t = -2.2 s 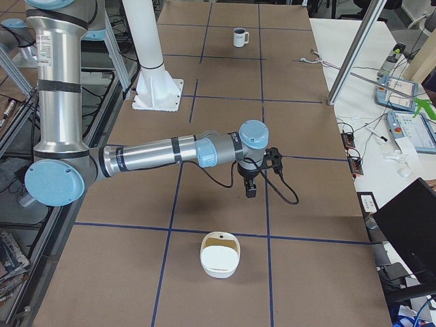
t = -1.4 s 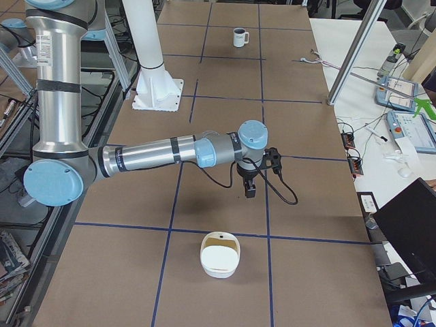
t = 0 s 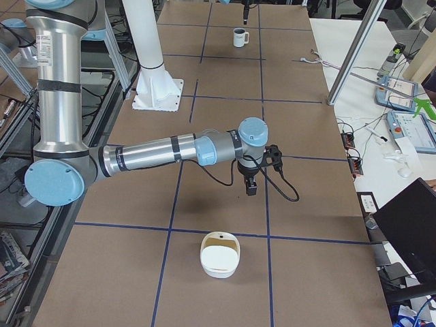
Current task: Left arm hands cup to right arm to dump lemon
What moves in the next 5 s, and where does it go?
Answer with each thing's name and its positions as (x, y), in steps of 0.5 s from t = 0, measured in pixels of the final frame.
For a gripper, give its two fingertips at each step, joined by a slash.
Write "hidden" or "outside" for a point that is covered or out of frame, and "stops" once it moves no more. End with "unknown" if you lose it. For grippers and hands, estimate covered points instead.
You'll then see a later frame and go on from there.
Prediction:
white mug: (240, 37) (240, 37) (241, 38) (242, 38) (247, 40) (257, 42) (262, 50) (264, 57) (261, 66) (257, 69) (253, 70)
robot's left gripper: (245, 23)/(244, 28) (239, 28)/(238, 33) (235, 33)/(235, 39) (236, 37)/(236, 39) (247, 36)/(247, 37) (253, 40)/(254, 40) (252, 47)/(253, 47) (261, 53)/(262, 54) (259, 61)/(260, 62) (248, 68)/(248, 68) (242, 69)/(243, 70)
robot's right gripper: (244, 172)/(249, 192) (244, 172)/(249, 193) (244, 173)/(248, 194) (244, 173)/(248, 194) (247, 166)/(251, 186) (254, 140)/(256, 158) (259, 108)/(262, 124) (250, 85)/(255, 98) (242, 77)/(247, 87) (242, 75)/(247, 84) (242, 74)/(247, 83)

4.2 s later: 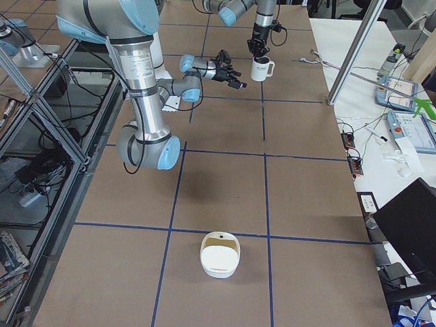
white mug: (260, 69) (256, 69) (251, 70) (246, 70) (245, 70) (248, 74) (254, 82) (259, 89) (264, 108) (268, 139) (260, 171)
yellow lemon: hidden hidden hidden hidden hidden hidden hidden hidden hidden (268, 155) (259, 173)
robot's left gripper: (254, 65)/(255, 65) (245, 69)/(246, 69) (241, 69)/(242, 69) (240, 67)/(240, 67) (238, 66)/(239, 66) (235, 63)/(242, 68) (239, 49)/(250, 54) (249, 40)/(261, 45) (250, 38)/(262, 43) (253, 37)/(265, 42) (255, 37)/(266, 41)
robot's right gripper: (241, 76)/(247, 86) (242, 74)/(247, 83) (242, 74)/(247, 83) (243, 75)/(248, 84) (243, 75)/(248, 83) (242, 75)/(247, 83) (243, 76)/(247, 84) (253, 88)/(255, 100) (267, 106)/(269, 121) (269, 135)/(267, 154) (262, 163)/(256, 183)

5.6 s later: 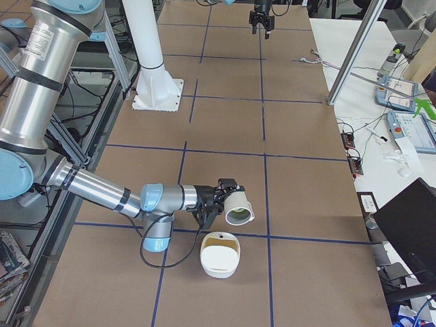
white mug: (238, 208) (230, 217) (222, 225) (225, 222) (227, 220) (241, 212) (265, 197) (287, 168) (296, 139) (289, 116) (273, 96)
yellow lemon: (238, 211) hidden hidden hidden (215, 245) stops
robot's left gripper: (255, 37)/(266, 41) (255, 37)/(266, 41) (255, 36)/(266, 40) (255, 36)/(266, 40) (255, 36)/(266, 40) (255, 35)/(266, 39) (255, 35)/(266, 39) (256, 35)/(268, 39) (260, 36)/(271, 40) (264, 42)/(274, 47) (264, 46)/(273, 51)
robot's right gripper: (245, 189)/(236, 205) (238, 204)/(228, 212) (235, 212)/(224, 211) (232, 219)/(223, 210) (238, 216)/(228, 206) (252, 203)/(241, 197) (278, 184)/(265, 186) (298, 152)/(284, 162) (302, 124)/(294, 141) (290, 104)/(287, 120) (270, 91)/(271, 103)

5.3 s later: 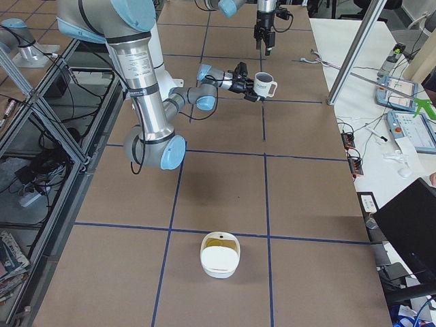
white mug: (264, 84) (260, 82) (257, 80) (255, 78) (255, 77) (257, 76) (258, 75) (266, 61) (271, 47) (265, 38) (254, 34)
robot's left gripper: (259, 52)/(267, 57) (254, 60)/(261, 66) (251, 64)/(258, 71) (251, 67)/(256, 72) (251, 69)/(255, 73) (252, 71)/(253, 72) (254, 70)/(254, 70) (266, 56)/(267, 56) (269, 41)/(269, 42) (265, 34)/(265, 35) (251, 30)/(251, 30)
robot's right gripper: (263, 90)/(264, 99) (256, 88)/(258, 95) (255, 86)/(258, 94) (256, 84)/(258, 91) (256, 83)/(258, 91) (256, 83)/(258, 91) (254, 88)/(256, 96) (251, 92)/(254, 101) (261, 100)/(265, 109) (277, 106)/(282, 118) (291, 116)/(295, 131)

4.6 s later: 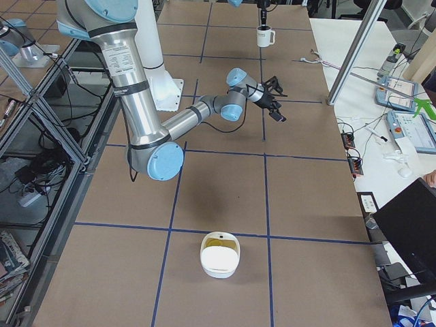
white mug: (264, 37) (252, 34) (243, 33) stops
robot's left gripper: (263, 33)/(263, 33) (248, 30)/(248, 30) (242, 29)/(242, 29) (241, 30)/(241, 31) (242, 26)/(244, 29) (247, 12)/(248, 16) outside/(244, 2) outside outside outside outside
robot's right gripper: (280, 108)/(285, 120) (292, 118)/(296, 133) (291, 124)/(295, 140) (289, 125)/(293, 141) (295, 131)/(300, 150) (289, 155)/(293, 177) (265, 179)/(266, 204) (244, 185)/(244, 209) (241, 186)/(241, 209) (236, 189)/(236, 212) (233, 185)/(233, 208)

